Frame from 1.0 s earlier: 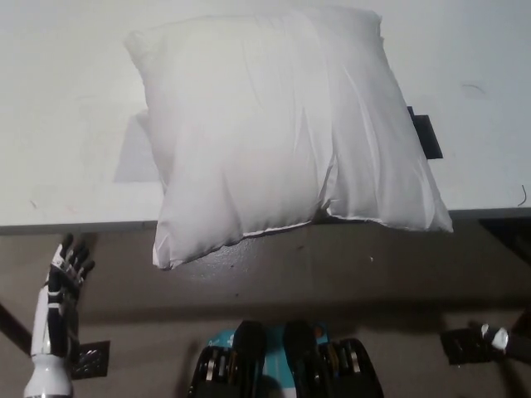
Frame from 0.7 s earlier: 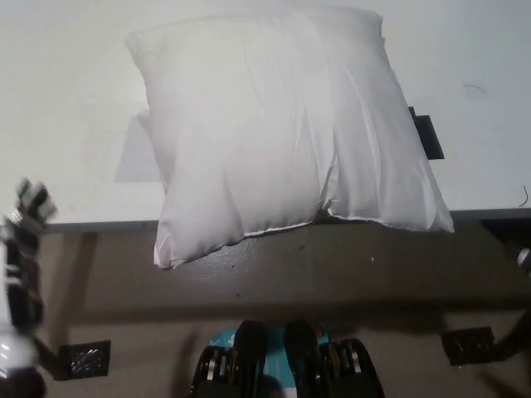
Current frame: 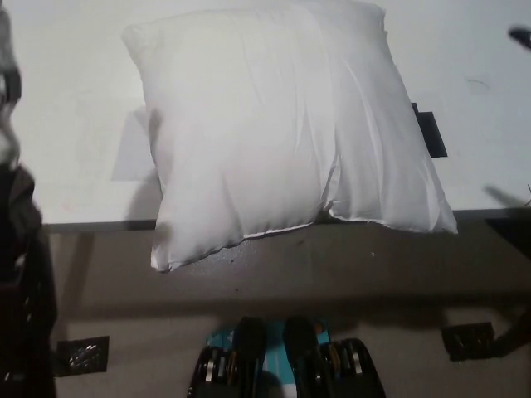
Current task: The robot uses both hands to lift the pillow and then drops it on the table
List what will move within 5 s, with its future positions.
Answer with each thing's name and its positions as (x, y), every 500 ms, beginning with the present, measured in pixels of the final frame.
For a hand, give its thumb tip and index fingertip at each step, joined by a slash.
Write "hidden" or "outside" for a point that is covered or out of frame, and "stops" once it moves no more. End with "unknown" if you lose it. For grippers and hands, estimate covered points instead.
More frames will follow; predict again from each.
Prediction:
white pillow: (280, 129) (280, 129) (280, 129) (281, 130) (283, 132) (285, 133) (285, 133) (288, 134) (294, 132) (302, 131) (313, 136)
left hand: outside outside outside (154, 24)/(163, 14) (147, 51)/(158, 40) (131, 22)/(135, 1) (164, 76)/(162, 64) (168, 101)/(162, 91) (175, 92)/(172, 86) (196, 93)/(194, 96) (215, 110)/(217, 101)
right hand: (509, 32)/(529, 0) (467, 0)/(527, 0) (372, 53)/(426, 0) (356, 89)/(404, 41) (355, 114)/(398, 75) (358, 118)/(402, 79) (358, 118)/(402, 78) (360, 118)/(403, 78) (361, 117)/(406, 90) (370, 111)/(412, 102) (381, 106)/(419, 112)

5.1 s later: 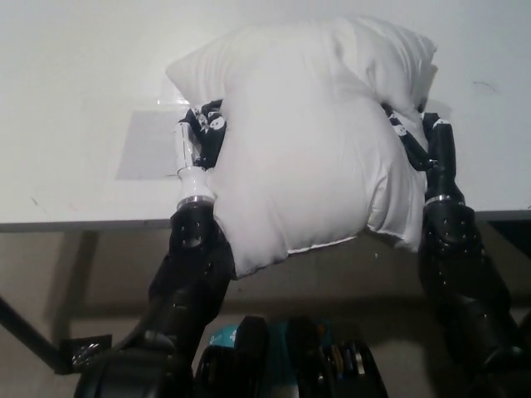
white pillow: (316, 138) (346, 71) (368, 24) (365, 25) (342, 90) (330, 140) (334, 151) stops
left hand: (218, 115)/(222, 101) (251, 5)/(242, 0) outside outside outside (196, 88)/(187, 83) (166, 109)/(177, 96) (123, 152)/(140, 121) (88, 242)/(106, 205) (72, 273)/(87, 244) (67, 272)/(81, 240)
right hand: (383, 104)/(421, 114) (453, 90)/(464, 61) (485, 17)/(491, 0) outside (436, 48)/(465, 39) (406, 116)/(440, 91) (439, 148)/(478, 116) (492, 195)/(529, 166) (492, 296)/(529, 275) (470, 381)/(529, 365) (469, 378)/(529, 364)

